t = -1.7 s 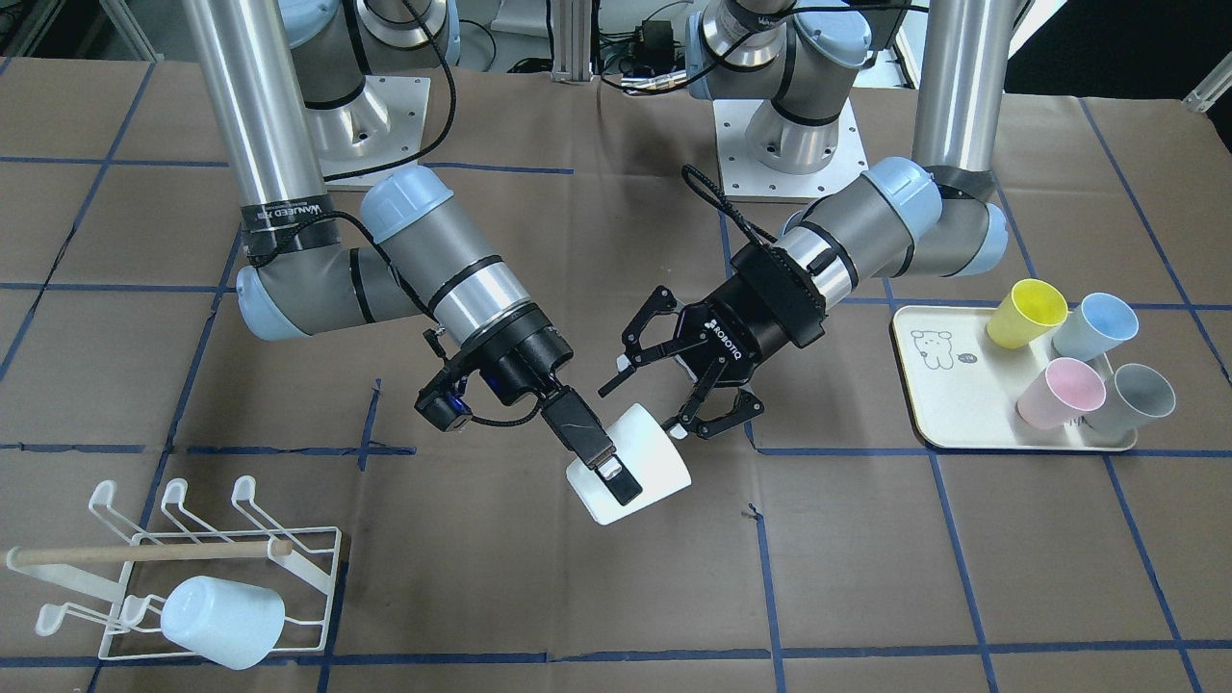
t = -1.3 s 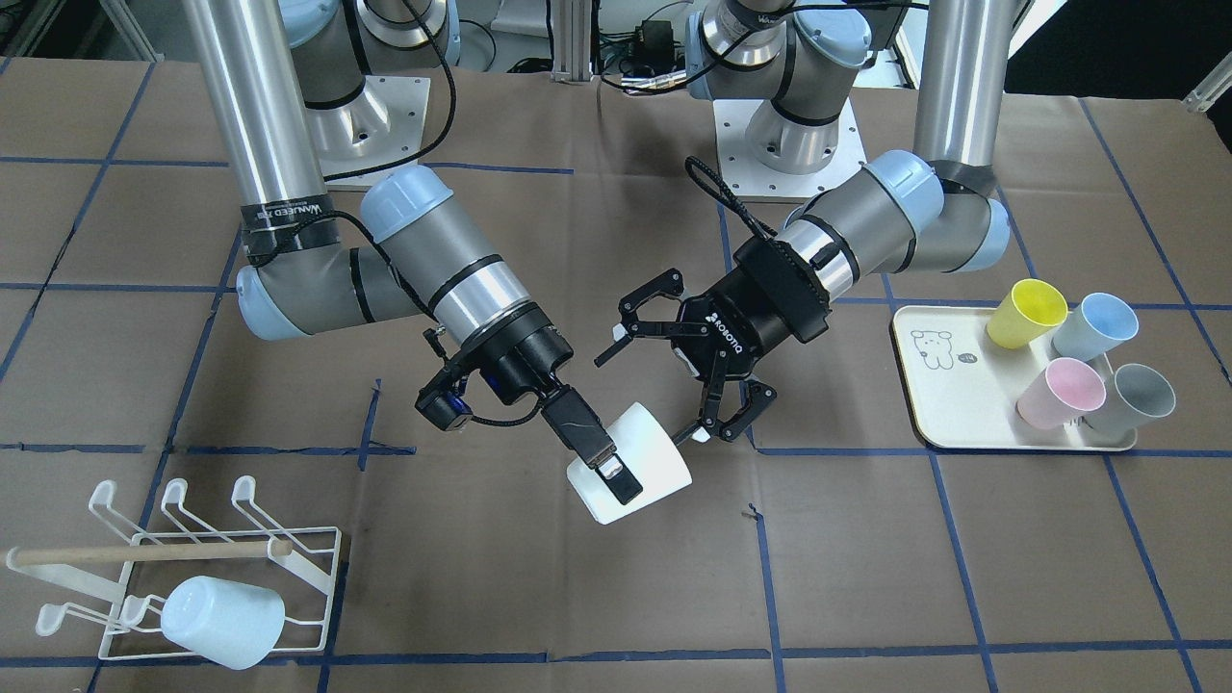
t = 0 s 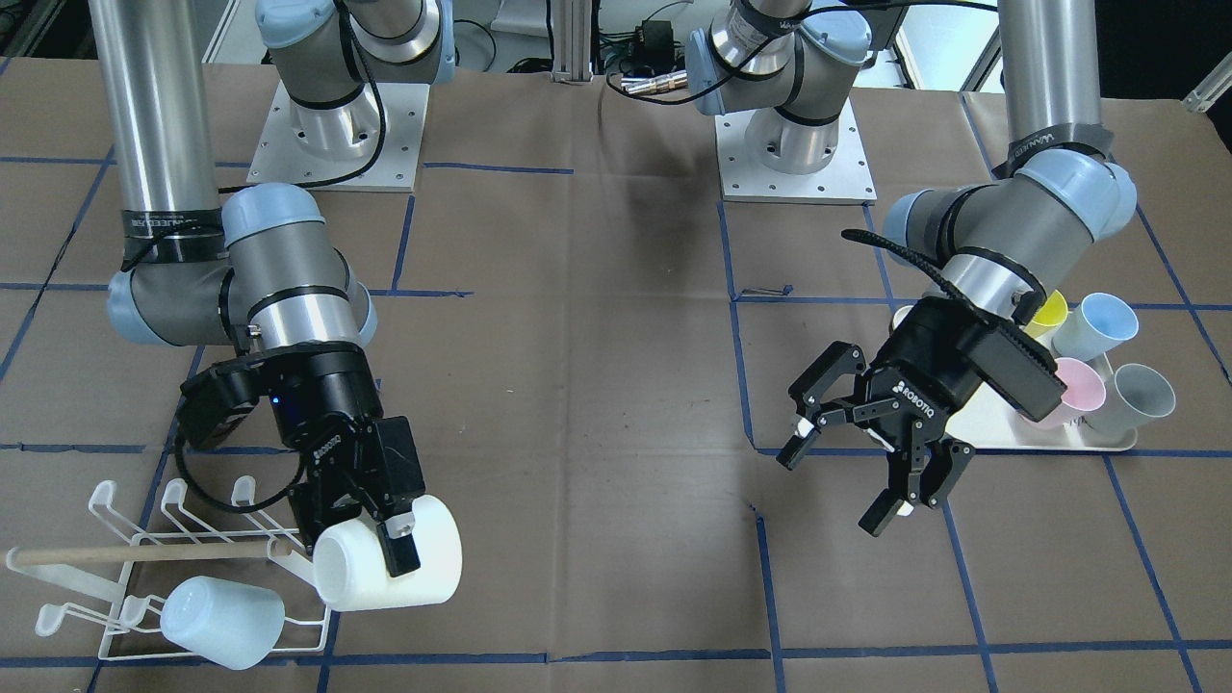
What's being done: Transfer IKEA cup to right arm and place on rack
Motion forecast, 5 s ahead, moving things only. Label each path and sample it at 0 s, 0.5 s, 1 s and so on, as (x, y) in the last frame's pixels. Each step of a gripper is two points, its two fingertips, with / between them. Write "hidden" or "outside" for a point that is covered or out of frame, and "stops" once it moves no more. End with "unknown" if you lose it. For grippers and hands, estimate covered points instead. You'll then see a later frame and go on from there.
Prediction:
white cup: (387, 554) (217, 580) (47, 606) (30, 597) (26, 601) (32, 608) (37, 616) (62, 621) (86, 626) stops
robot's left gripper: (861, 528)/(784, 468) (860, 508)/(768, 480) (896, 352)/(806, 346) (895, 292)/(805, 289) (882, 267)/(793, 263) (881, 262)/(792, 259) (884, 281)/(794, 280) (874, 285)/(783, 283) stops
robot's right gripper: (404, 570)/(363, 593) (224, 605)/(147, 627) (75, 617)/outside (46, 602)/outside (27, 609)/outside (25, 628)/outside (43, 629)/outside (66, 625)/outside (78, 612)/outside (16, 590)/outside outside

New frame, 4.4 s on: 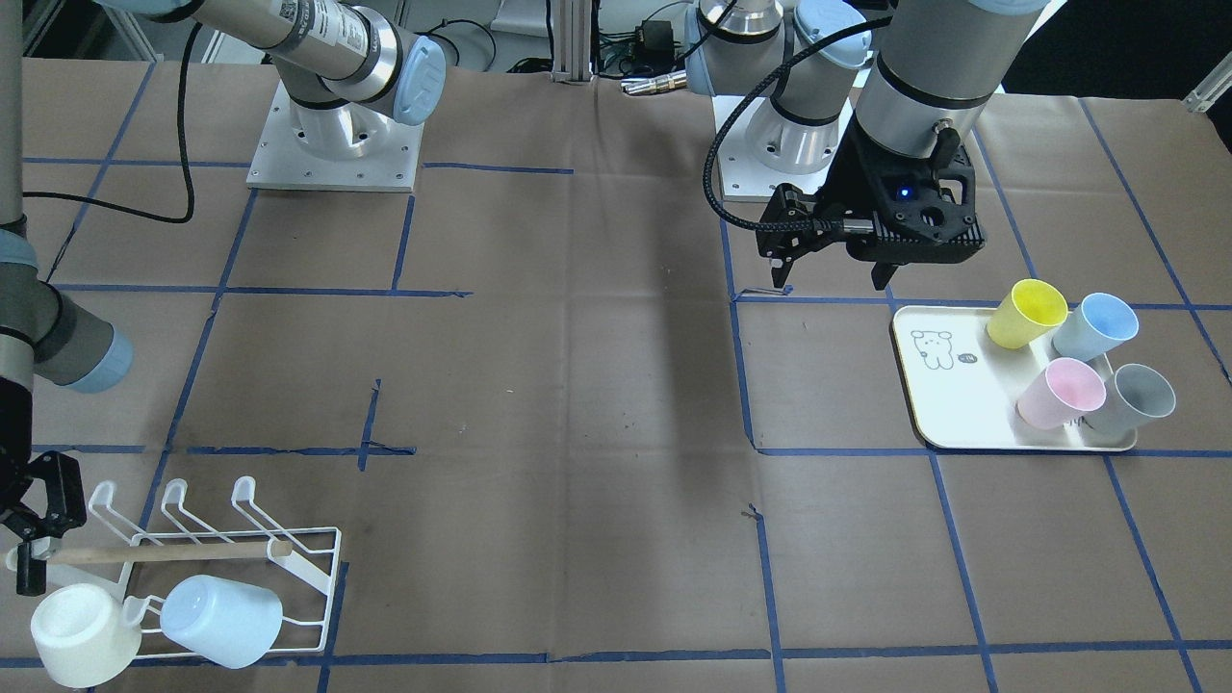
robot's right gripper: (25, 595)/outside outside outside (186, 430)/(82, 447) (346, 282)/(263, 302) (400, 237)/(314, 253) (398, 237)/(308, 241) (390, 230)/(298, 232) (397, 216)/(307, 220) stops

